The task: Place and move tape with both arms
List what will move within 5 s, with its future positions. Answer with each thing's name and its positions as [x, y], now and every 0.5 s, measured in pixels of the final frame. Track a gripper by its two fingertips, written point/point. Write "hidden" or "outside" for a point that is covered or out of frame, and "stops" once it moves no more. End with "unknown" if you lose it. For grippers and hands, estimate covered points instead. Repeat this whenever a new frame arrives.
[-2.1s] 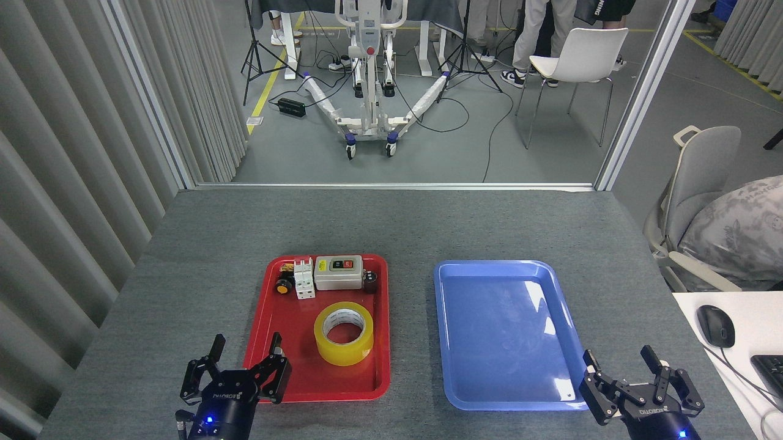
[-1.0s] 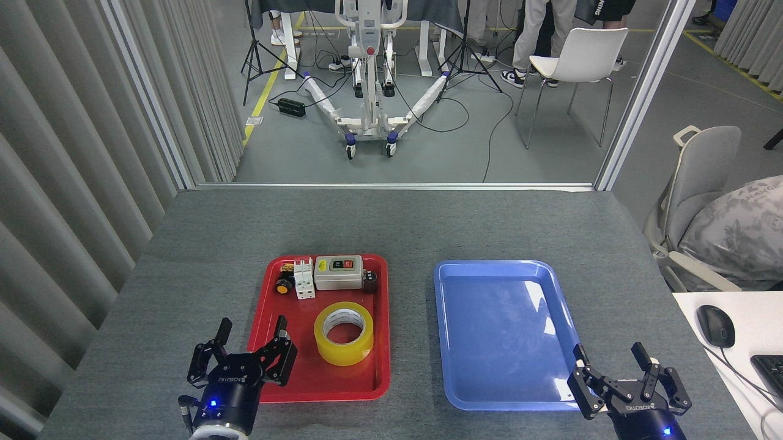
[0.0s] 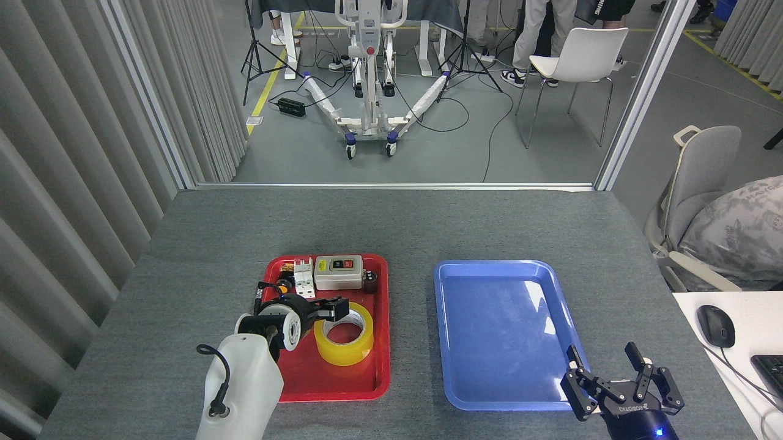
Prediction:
yellow tape roll: [344, 334] [344, 334] [344, 334] [344, 334] [344, 334] [343, 334] [339, 331] [331, 317] [318, 296] [329, 341] [384, 398]
robot's left gripper: [295, 300]/[339, 298] [304, 303]/[348, 303] [302, 318]/[346, 319] [304, 331]/[347, 332] [311, 334]/[341, 335] [317, 329]/[335, 328] [309, 326]/[324, 324] [316, 319]/[321, 318] [307, 296]/[309, 295] [314, 331]/[315, 331] [381, 399]/[381, 399]
robot's right gripper: [624, 345]/[571, 349] [623, 338]/[569, 342] [622, 324]/[568, 330] [622, 329]/[568, 334] [626, 321]/[571, 325] [628, 313]/[573, 318] [634, 315]/[578, 319] [645, 315]/[589, 317] [638, 327]/[583, 328] [565, 327]/[518, 357] [505, 355]/[479, 414]

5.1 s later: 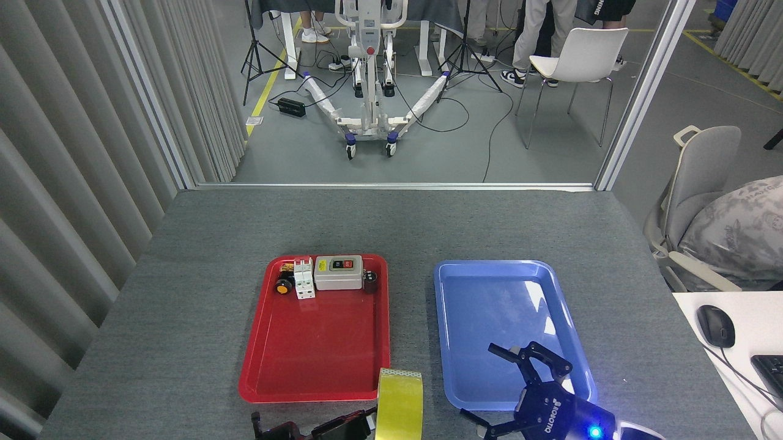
yellow tape roll: [399, 411] [413, 423] [414, 420] [409, 422] [404, 422] [404, 424] [427, 416] [525, 339] [532, 323] [519, 320] [510, 315]
robot's left gripper: [394, 406]/[394, 406] [408, 419]/[408, 419] [409, 416]/[409, 417] [405, 417]/[405, 418] [398, 416]/[399, 417] [384, 409]/[384, 415] [352, 394]/[351, 400] [282, 368]/[294, 370] [203, 340]/[252, 336] [243, 341]/[302, 343] [258, 323]/[311, 330]
robot's right gripper: [487, 351]/[462, 412] [447, 363]/[432, 432] [443, 365]/[432, 439] [401, 375]/[395, 402] [398, 389]/[396, 399] [399, 392]/[397, 402] [408, 388]/[406, 398] [535, 312]/[531, 318] [560, 316]/[554, 315] [541, 326]/[534, 324] [531, 326]/[522, 323]

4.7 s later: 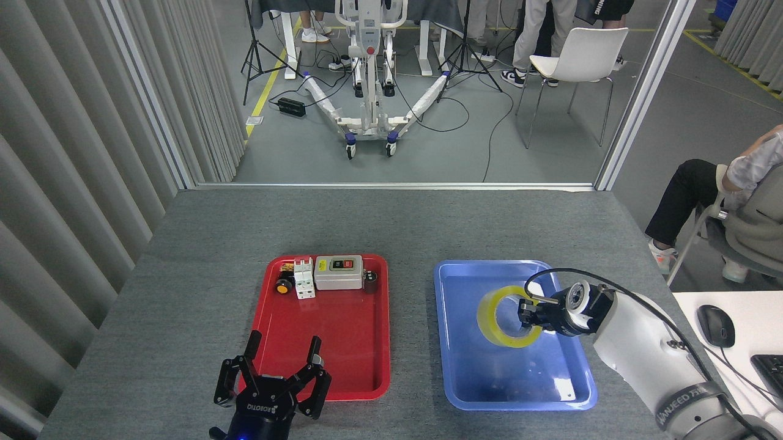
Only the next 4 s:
yellow tape roll: [510, 317] [510, 314] [511, 316] [508, 322] [493, 319] stops
robot's left gripper: [261, 327]/[316, 333] [246, 325]/[300, 336] [227, 334]/[279, 348] [225, 338]/[277, 345] [227, 341]/[280, 346] [226, 341]/[279, 345] [225, 341]/[278, 345] [219, 340]/[273, 344] [218, 339]/[272, 343]
robot's right gripper: [532, 325]/[525, 323] [536, 325]/[524, 322] [540, 326]/[522, 322] [540, 336]/[513, 329] [526, 319]/[488, 312] [591, 274]/[548, 276] [648, 319]/[595, 318] [687, 371]/[627, 371] [679, 379]/[620, 380]

